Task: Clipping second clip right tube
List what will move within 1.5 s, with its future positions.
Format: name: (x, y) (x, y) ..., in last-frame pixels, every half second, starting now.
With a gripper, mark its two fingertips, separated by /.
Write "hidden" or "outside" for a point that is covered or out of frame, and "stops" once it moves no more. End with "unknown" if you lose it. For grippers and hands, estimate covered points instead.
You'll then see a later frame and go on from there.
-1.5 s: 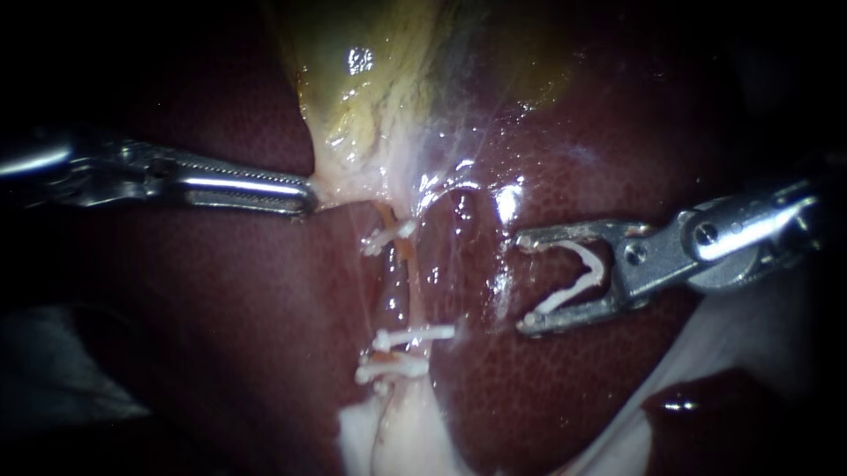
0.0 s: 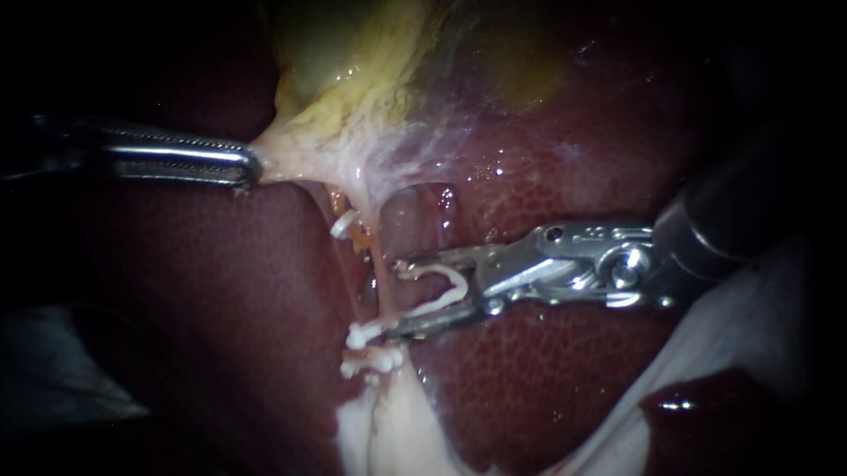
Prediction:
white surgical clip: (427, 294) (391, 315) (373, 341) (367, 337)
right gripper: (390, 264)/(376, 340) (355, 291)/(345, 355) (328, 323)/(331, 380) (322, 336)/(323, 354)

